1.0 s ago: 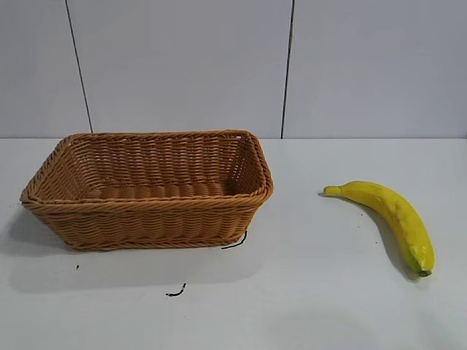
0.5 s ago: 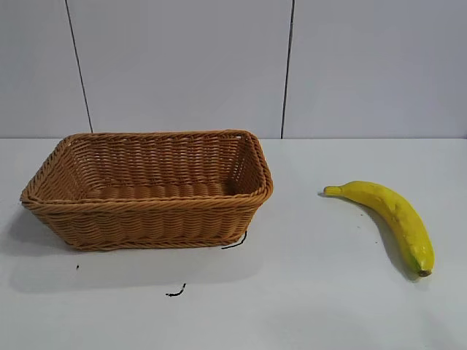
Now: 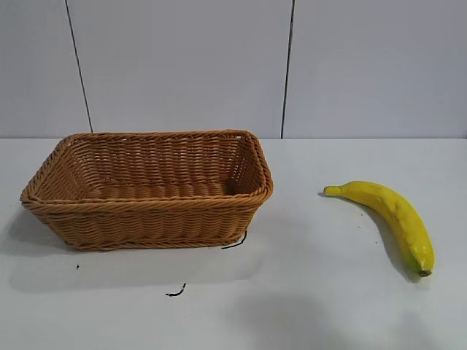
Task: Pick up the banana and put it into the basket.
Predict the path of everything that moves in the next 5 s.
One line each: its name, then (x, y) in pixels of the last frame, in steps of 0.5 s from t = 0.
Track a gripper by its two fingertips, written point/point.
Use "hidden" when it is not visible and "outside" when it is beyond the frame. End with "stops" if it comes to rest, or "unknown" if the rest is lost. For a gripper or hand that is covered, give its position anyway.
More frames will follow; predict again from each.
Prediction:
yellow banana: (394, 215) (394, 215) (394, 215) (394, 215) (394, 215) (395, 215) (402, 202) (403, 122) (368, 70) (267, 71) (171, 96)
black robot gripper: outside outside (416, 139)/(465, 136) (387, 200)/(451, 198) (382, 225)/(442, 221) (389, 224)/(438, 220) (400, 209)/(430, 206) (402, 129)/(432, 126) (367, 78)/(399, 74) (268, 79)/(296, 73) (175, 108)/(201, 100)

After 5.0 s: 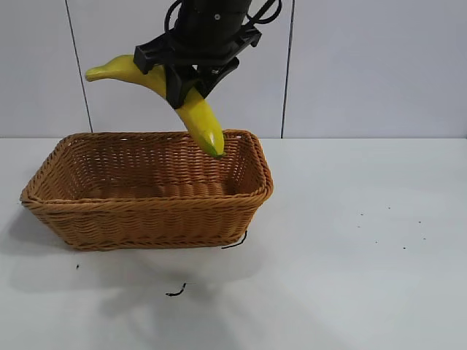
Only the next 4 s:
yellow banana: (171, 96) (165, 138) (161, 168) (165, 195) stops
black robot gripper: (175, 108)/(201, 100) (170, 142)/(197, 129) (169, 162)/(202, 141) (191, 128)/(246, 102) (298, 105)/(359, 96) (389, 103)/(454, 101) (413, 138)/(465, 136) (466, 167)/(466, 165) outside

